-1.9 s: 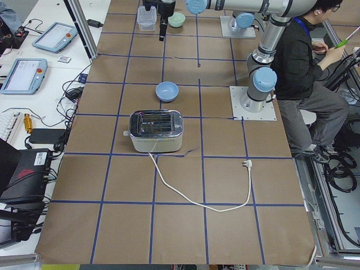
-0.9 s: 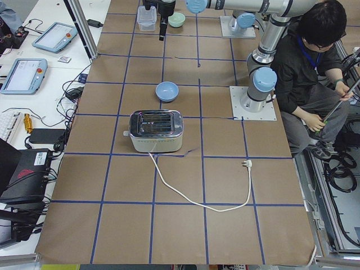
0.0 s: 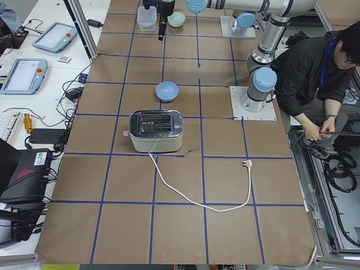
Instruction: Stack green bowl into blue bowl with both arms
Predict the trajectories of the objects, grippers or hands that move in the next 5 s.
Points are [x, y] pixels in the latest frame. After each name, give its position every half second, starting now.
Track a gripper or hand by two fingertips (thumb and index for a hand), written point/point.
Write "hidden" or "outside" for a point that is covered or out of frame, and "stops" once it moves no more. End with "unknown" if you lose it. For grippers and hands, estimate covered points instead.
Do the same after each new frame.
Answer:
blue bowl: [167, 92] [167, 92] [167, 92] [167, 92] [167, 92] [167, 92] [167, 78] [167, 64] [170, 52] stops
green-handled reacher tool: [327, 133] [323, 133] [319, 135] [318, 139] [317, 142] [320, 140] [321, 139] [321, 137] [319, 135] [318, 135] [316, 135]
hand on the left: [320, 133]/[321, 138] [315, 136]/[316, 141] [312, 138]/[313, 144] [316, 139]/[318, 144] [319, 138]/[321, 143] [321, 136]/[322, 140] stops
hand on the right: [322, 131]/[325, 136] [319, 132]/[320, 137] [319, 132]/[318, 137] [322, 131]/[322, 136] [325, 131]/[326, 136] [330, 133]/[329, 139] [326, 132]/[328, 138] [323, 131]/[327, 137] [330, 134]/[330, 139] [328, 132]/[328, 138] [324, 129]/[323, 135]
robot's left gripper: [161, 42]/[162, 31] [161, 43]/[162, 33] [161, 46]/[163, 35] [165, 79]/[167, 67] [170, 101]/[171, 89] [173, 106]/[173, 96] [172, 98]/[172, 97] [171, 72]/[171, 72] [174, 57]/[174, 56] [177, 60]/[176, 59] [176, 61]/[174, 55]
robot's right gripper: outside outside outside outside outside outside [178, 8]/[178, 2] [178, 15]/[179, 9] [178, 19]/[179, 13] [178, 21]/[179, 17] [179, 21]/[179, 19]

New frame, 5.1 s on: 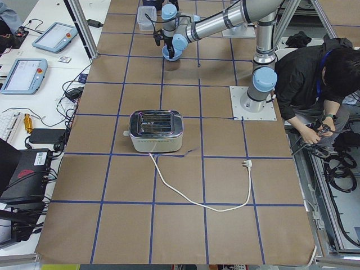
green bowl: hidden hidden hidden [174, 25] [173, 34] [172, 43] [172, 45] [172, 47] stops
green-handled reacher tool: [316, 135] [318, 135] [321, 135] [322, 136] [322, 138] [322, 140] [321, 139] [320, 139] [318, 138] [319, 136] [319, 134]
hand on the right: [322, 128]/[322, 134] [322, 129]/[324, 135] [322, 129]/[326, 136] [324, 131]/[328, 137] [328, 133]/[331, 139] [332, 135]/[333, 141] [332, 134]/[333, 140] [331, 133]/[332, 139] [330, 132]/[332, 138] [324, 130]/[328, 135] [321, 129]/[325, 135]
robot's left gripper: [172, 58]/[170, 52] [163, 52]/[164, 42] [165, 44]/[167, 33] stops
robot's right gripper: [179, 20]/[179, 20] [177, 15]/[178, 14] [175, 13]/[176, 13] [176, 27]/[177, 27] [176, 39]/[176, 39] [175, 43]/[175, 43] [174, 44]/[174, 44] [173, 45]/[174, 42] [167, 34]/[169, 29] [162, 14]/[165, 8] [165, 2]/outside

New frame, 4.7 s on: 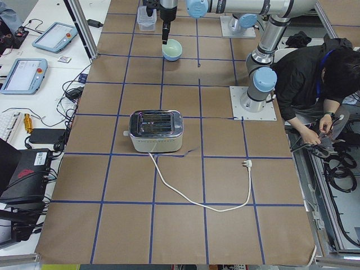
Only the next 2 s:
hand on the right: [321, 129]/[326, 134] [321, 130]/[324, 135] [321, 130]/[324, 135] [323, 130]/[328, 133] [329, 133]/[332, 138]
robot's right gripper: [163, 7]/[166, 0] outside outside outside outside

